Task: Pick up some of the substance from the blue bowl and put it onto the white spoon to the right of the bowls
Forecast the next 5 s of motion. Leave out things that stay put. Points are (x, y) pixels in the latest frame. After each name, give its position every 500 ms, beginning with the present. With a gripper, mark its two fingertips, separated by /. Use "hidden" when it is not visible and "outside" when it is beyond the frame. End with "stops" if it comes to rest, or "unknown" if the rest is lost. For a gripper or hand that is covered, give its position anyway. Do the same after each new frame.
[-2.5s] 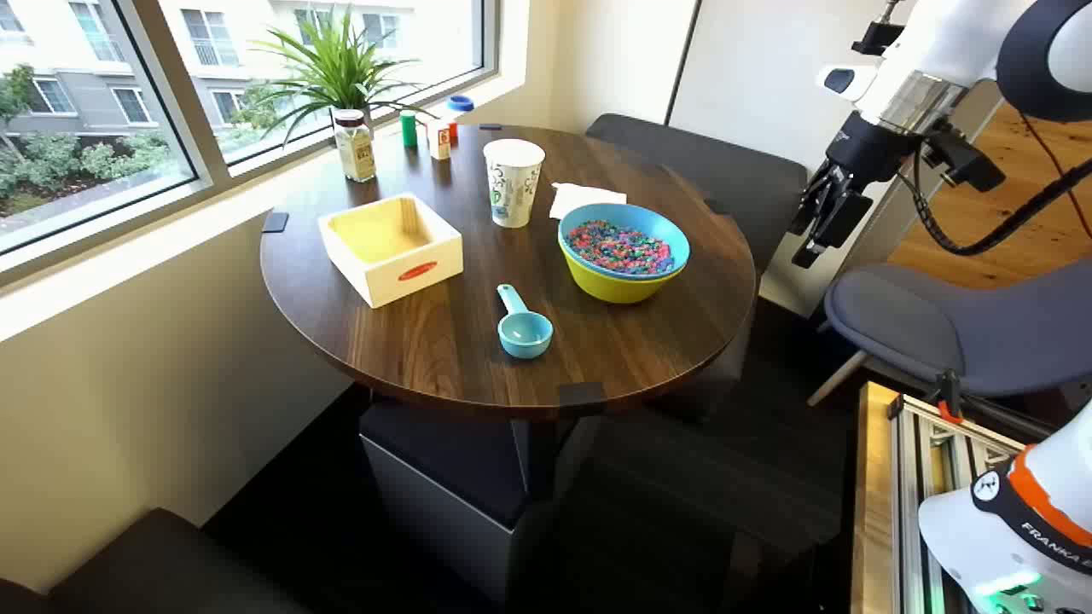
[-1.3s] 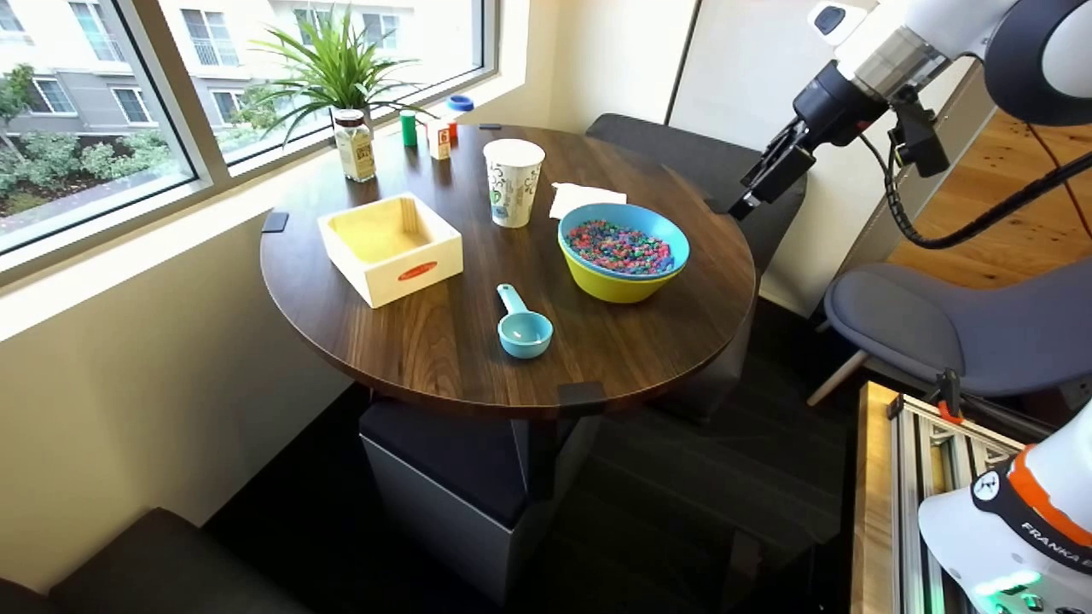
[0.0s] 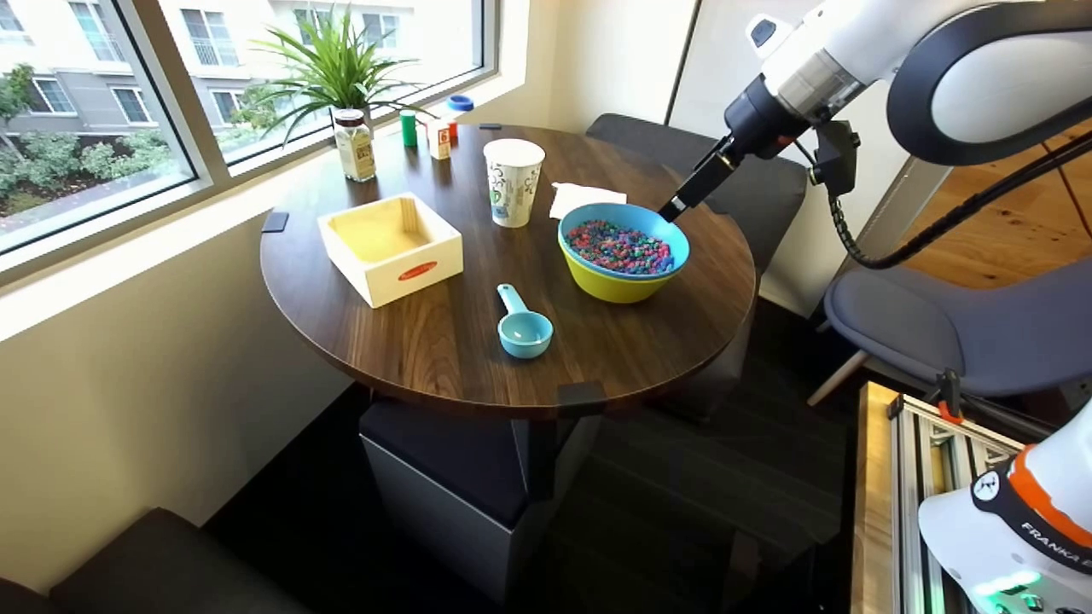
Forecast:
pinch of colorful pebbles: (616, 251) (616, 251) (616, 251) (615, 244) (613, 237) (619, 201) (633, 179) (630, 181) (622, 187) (613, 193) (604, 198)
gripper: (685, 191)/(665, 217) (653, 212)/(634, 237) (635, 229)/(619, 251) (619, 243)/(614, 249) (614, 243)/(613, 244) (618, 194)/(616, 195) (634, 178)/(633, 179) (633, 178)/(632, 179) (622, 186)/(621, 187) (611, 195)/(610, 196) (602, 197)/(601, 199)

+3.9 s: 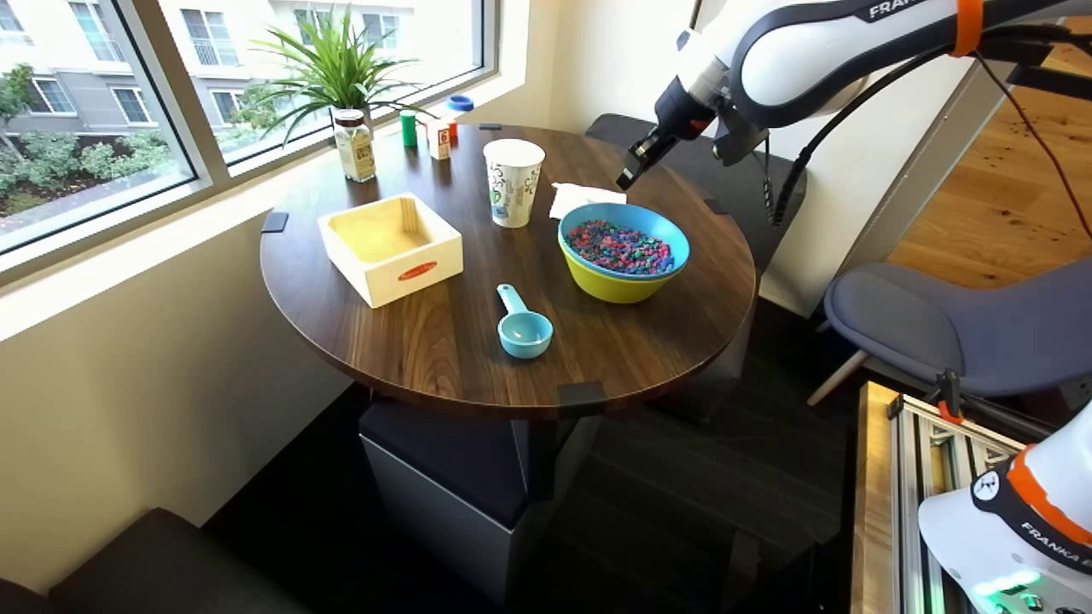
pinch of colorful pebbles: (623, 186) (614, 192) (605, 198) (597, 203) hidden hidden hidden hidden hidden hidden hidden
gripper: (624, 185)/(622, 186) (613, 194)/(611, 195) (603, 197)/(602, 198) (601, 201)/(598, 203) (606, 192)/(590, 203) (599, 150)/(573, 170) (620, 186)/(600, 208) (628, 225)/(615, 250) (618, 240)/(612, 252) (615, 243)/(613, 249) (611, 239)/(609, 243)

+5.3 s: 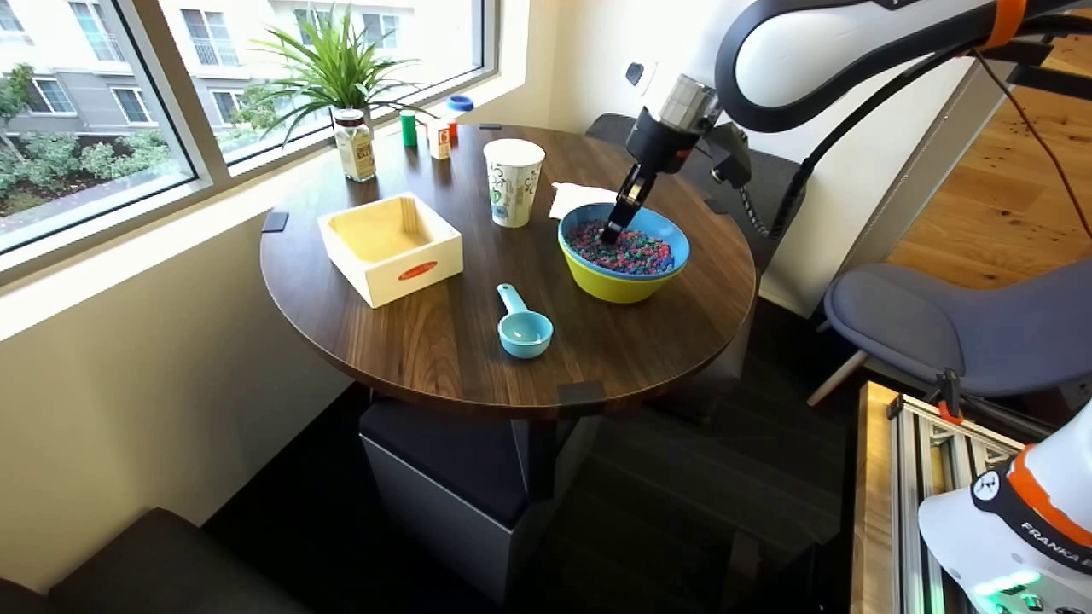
pinch of colorful pebbles: (607, 242) (606, 229) (611, 191) (608, 194) (605, 197) (602, 200) (599, 202) (599, 203) hidden hidden hidden
gripper: (610, 237)/(608, 240) (608, 226)/(607, 230) (613, 190)/(611, 193) (620, 189)/(617, 192) (612, 197)/(609, 199) (607, 198)/(603, 200) (605, 202)/(601, 204) (603, 202)/(599, 204) (606, 200)/(595, 206) (609, 188)/(588, 198) (614, 162)/(582, 175)

